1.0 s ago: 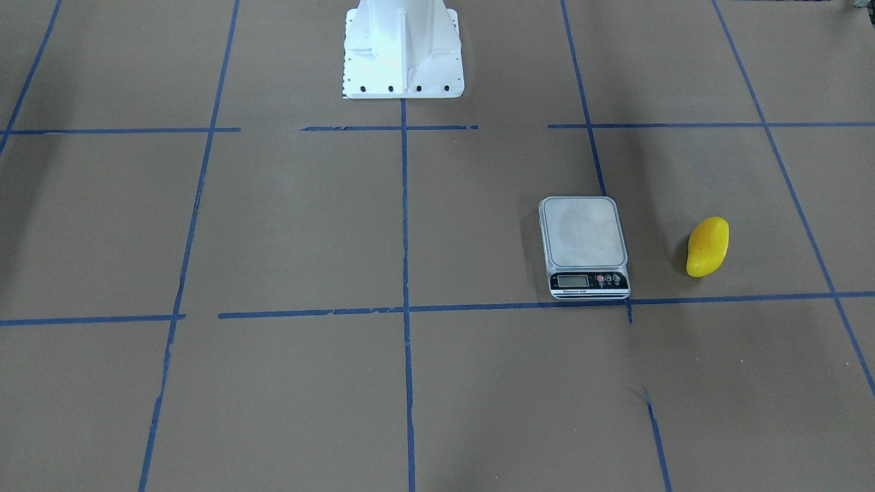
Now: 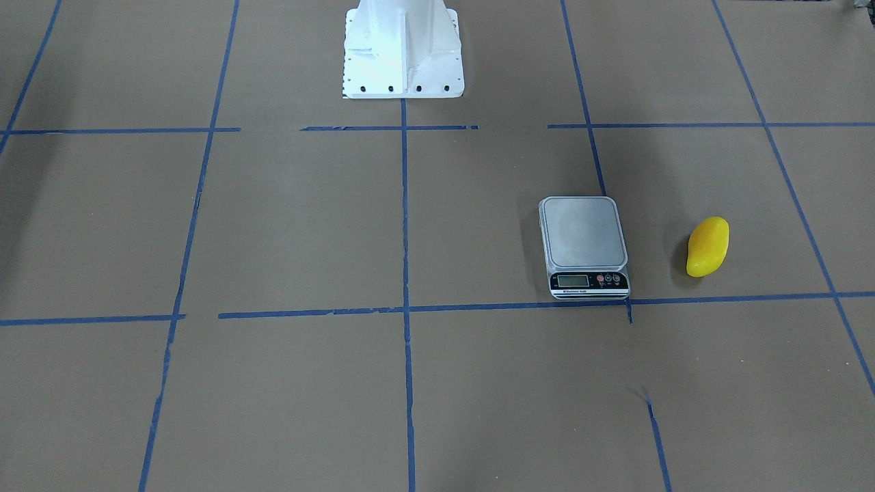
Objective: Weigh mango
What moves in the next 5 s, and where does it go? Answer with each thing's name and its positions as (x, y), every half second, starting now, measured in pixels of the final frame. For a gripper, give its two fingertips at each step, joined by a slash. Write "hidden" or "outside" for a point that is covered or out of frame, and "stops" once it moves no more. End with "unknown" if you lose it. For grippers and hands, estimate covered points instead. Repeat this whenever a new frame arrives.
yellow mango: (707, 246) (707, 246) (707, 246) (707, 246) (707, 246) (710, 245) (784, 216) (769, 196) (686, 183) (630, 198) (620, 216)
robot's left gripper: outside (872, 212)/(810, 198) (763, 237)/(715, 228) (732, 246)/(687, 237) (720, 249)/(677, 241) (711, 248)/(682, 242) (785, 219)/(747, 214) (839, 190)/(796, 187) (688, 182)/(651, 179) (617, 218)/(584, 215) (603, 244)/(572, 242)

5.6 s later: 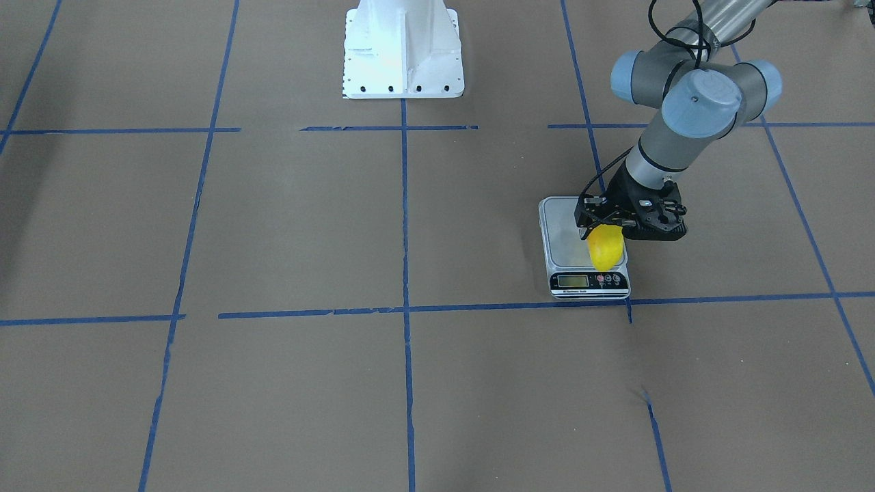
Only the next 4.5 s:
robot's left gripper: (612, 238)/(582, 237) (615, 238)/(584, 236) (625, 235)/(579, 233) (636, 221)/(585, 213) (770, 195)/(702, 186) outside outside outside outside outside

